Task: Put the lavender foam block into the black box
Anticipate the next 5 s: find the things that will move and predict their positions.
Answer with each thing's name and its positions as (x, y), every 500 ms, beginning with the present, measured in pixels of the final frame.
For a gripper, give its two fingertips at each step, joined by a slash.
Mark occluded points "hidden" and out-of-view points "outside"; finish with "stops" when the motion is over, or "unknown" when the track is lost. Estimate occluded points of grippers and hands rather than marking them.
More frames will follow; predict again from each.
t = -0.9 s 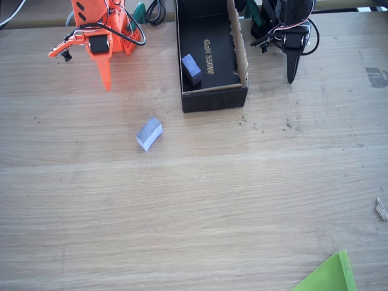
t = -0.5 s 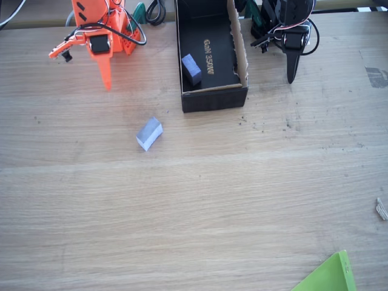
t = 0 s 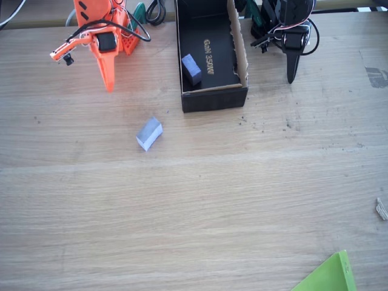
lavender foam block: (149, 134) (149, 134) (149, 134) (149, 134) (149, 134) (149, 134) (149, 134) (150, 126) (153, 87) (156, 48) (192, 49)
left gripper: (110, 92)/(110, 89) (107, 79)/(107, 76) (119, 89)/(117, 86) (134, 93)/(130, 90) (153, 101)/(133, 89) (159, 116)/(136, 100) (161, 132)/(141, 115) (162, 137)/(145, 120) (162, 95)/(147, 82) (162, 54)/(149, 45) (200, 49)/(188, 45)

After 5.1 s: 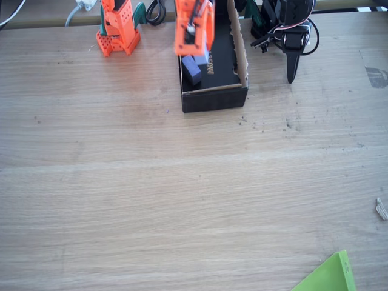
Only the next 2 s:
lavender foam block: (201, 51) (209, 51) (210, 66) (210, 75) (210, 76)
left gripper: (209, 50)/(197, 47) (217, 49)/(204, 47) (231, 44)/(206, 45) (189, 58)/(167, 58) (106, 85)/(102, 81)

